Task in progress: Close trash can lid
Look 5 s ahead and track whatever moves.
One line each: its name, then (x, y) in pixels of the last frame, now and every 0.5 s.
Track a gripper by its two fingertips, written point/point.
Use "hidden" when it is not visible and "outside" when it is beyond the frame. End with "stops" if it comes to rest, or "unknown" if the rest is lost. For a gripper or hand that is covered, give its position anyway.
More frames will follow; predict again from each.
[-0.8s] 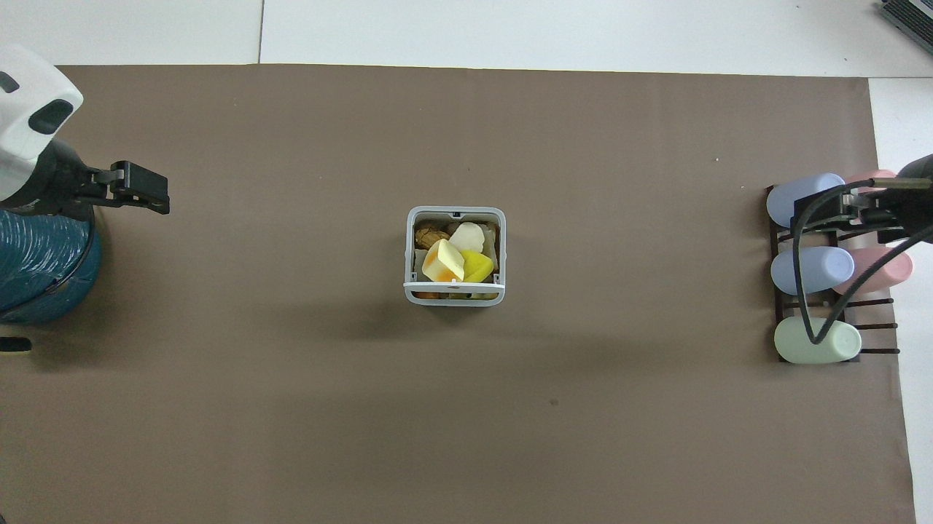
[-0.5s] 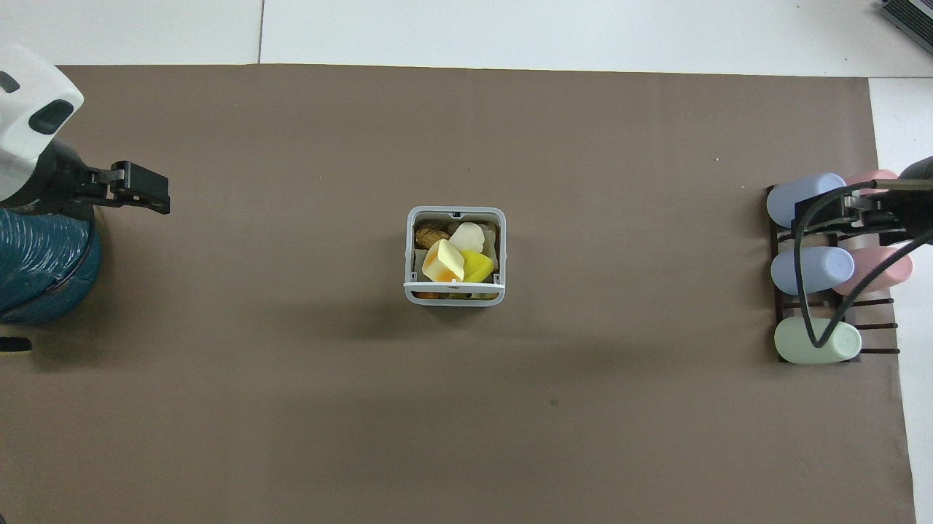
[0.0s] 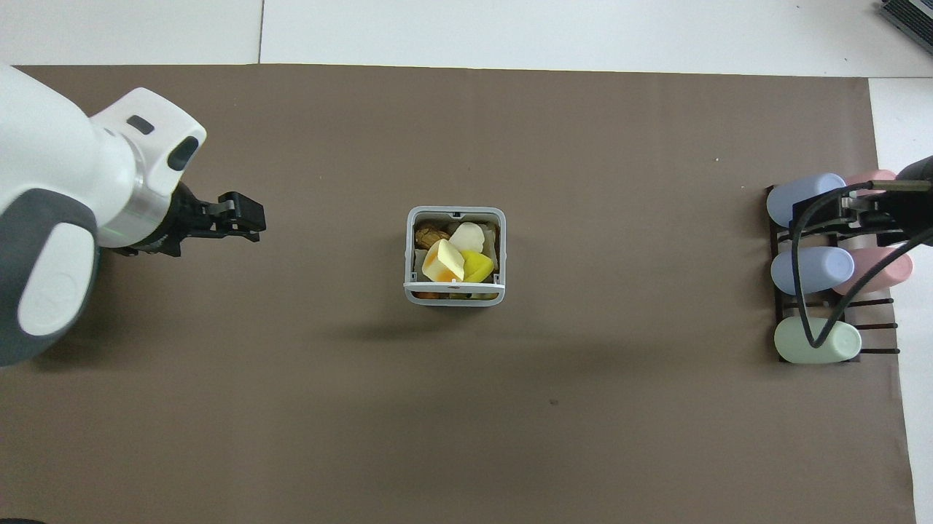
white trash can lid: (455, 290) (455, 290) (455, 290) (456, 277) (456, 264) (456, 256) stops
robot's left gripper: (252, 231)/(179, 246) (331, 302)/(317, 306) (416, 334)/(414, 334) (445, 290)/(443, 290) (428, 232)/(427, 233) (441, 218)/(440, 219) (446, 216)/(445, 217) (447, 217)/(446, 218) (433, 217)/(429, 220) (339, 205)/(327, 212) (211, 219)/(182, 227)
robot's right gripper: (884, 228)/(802, 224) (884, 228)/(801, 224) (883, 227)/(801, 224) (883, 226)/(801, 223) (883, 226)/(801, 223) (882, 227)/(800, 224) (881, 227)/(800, 224) (881, 228)/(800, 224) (881, 228)/(800, 224) (878, 228)/(797, 225) (851, 232)/(771, 230)

